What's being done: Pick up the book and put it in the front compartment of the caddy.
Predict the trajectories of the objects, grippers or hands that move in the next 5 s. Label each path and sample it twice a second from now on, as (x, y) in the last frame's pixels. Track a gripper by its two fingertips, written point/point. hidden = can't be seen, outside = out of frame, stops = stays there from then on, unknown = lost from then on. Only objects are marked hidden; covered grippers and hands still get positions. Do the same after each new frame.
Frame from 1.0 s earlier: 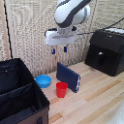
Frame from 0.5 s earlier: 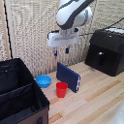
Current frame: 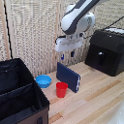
dark blue book: (68, 77) (68, 77) (68, 77) (68, 77) (69, 77) (70, 75) (73, 68) (75, 57) (77, 49) (74, 49) (69, 46)
gripper: (72, 56)/(64, 58) (71, 62)/(62, 64) (72, 69)/(63, 72) (73, 72)/(64, 74) (71, 73)/(65, 74) (70, 72)/(67, 73) (73, 64)/(69, 64) (75, 52)/(71, 52) (80, 44)/(76, 44) (78, 44)/(74, 43) (71, 42)/(68, 41)

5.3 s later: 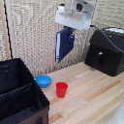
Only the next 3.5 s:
dark blue book: (65, 44) (59, 47) (53, 49) (44, 58) (37, 66) (31, 75) (26, 84) (24, 88)
gripper: (69, 40)/(66, 38) (65, 39)/(62, 37) (58, 44)/(55, 43) (50, 51)/(48, 49) (44, 58)/(42, 55) (38, 65)/(36, 63) (33, 75)/(30, 72) (32, 79)/(28, 75)

